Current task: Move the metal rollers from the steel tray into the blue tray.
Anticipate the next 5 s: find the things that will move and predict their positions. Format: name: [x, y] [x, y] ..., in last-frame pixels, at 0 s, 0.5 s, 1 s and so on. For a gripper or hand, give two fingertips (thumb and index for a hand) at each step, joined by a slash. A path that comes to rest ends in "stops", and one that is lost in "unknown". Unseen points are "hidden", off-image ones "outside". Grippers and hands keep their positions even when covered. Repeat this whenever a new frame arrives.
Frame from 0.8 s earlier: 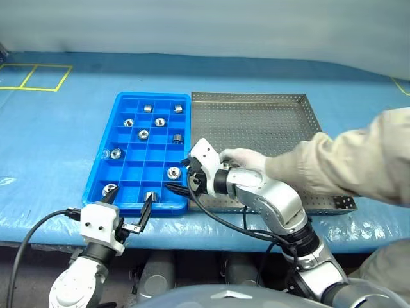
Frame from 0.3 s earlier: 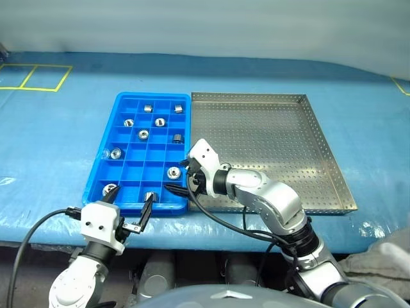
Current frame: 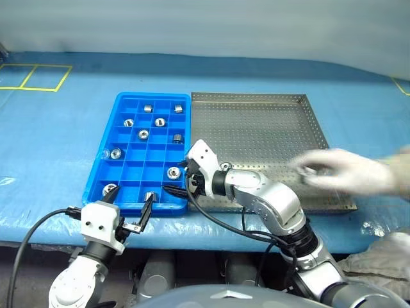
metal roller: [225, 167] [225, 167] [224, 167] [218, 167] [213, 167] [212, 167] [214, 167] [220, 169] hidden hidden [230, 169]
metal roller: [308, 172] [280, 171] [263, 170] hidden [249, 164] [250, 163] [227, 141] [172, 123] [154, 144] [156, 149] [157, 153]
left gripper: [119, 186]/[152, 194] [119, 186]/[152, 194] [121, 181]/[154, 190] [132, 172]/[162, 183] [137, 172]/[166, 184] [138, 173]/[167, 185] [132, 175]/[162, 185] [115, 182]/[149, 188] [99, 199]/[136, 200] [109, 189]/[144, 194] [118, 180]/[152, 188]
right gripper: [162, 187]/[178, 164] [161, 187]/[176, 164] [170, 168]/[187, 149] [196, 144]/[217, 132] [222, 153]/[239, 145] [238, 163]/[249, 155] [220, 146]/[228, 138] [166, 131]/[176, 124] [148, 151]/[159, 143] [168, 144]/[182, 136] [188, 137]/[205, 129]
white-gloved human hand: [304, 180]/[290, 165] [343, 245]/[333, 236] [366, 284]/[359, 278] outside outside outside outside outside outside outside outside

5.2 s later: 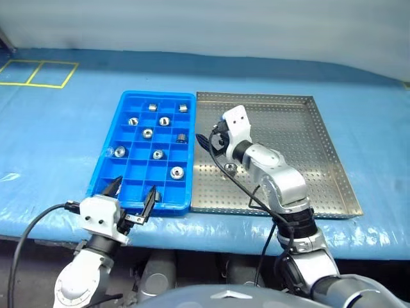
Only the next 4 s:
metal roller: [230, 169] [219, 167] [216, 167] [213, 165] [192, 158] [145, 146] [143, 162] [138, 169] [126, 177]
metal roller: [158, 155] [150, 156] [147, 157] [147, 157] [145, 157] hidden hidden hidden [152, 155]
left gripper: [122, 176]/[155, 185] [132, 171]/[163, 182] [124, 169]/[155, 181] [111, 168]/[143, 178] [108, 179]/[142, 186] [91, 201]/[129, 200] [94, 199]/[132, 199] [103, 175]/[138, 181] [106, 154]/[139, 165]
right gripper: [195, 134]/[214, 126] [203, 161]/[220, 152] [202, 169]/[218, 161] [203, 168]/[217, 161] [187, 164]/[197, 156] [141, 154]/[152, 146] [140, 170]/[153, 159] [162, 162]/[180, 147] [188, 148]/[209, 133]

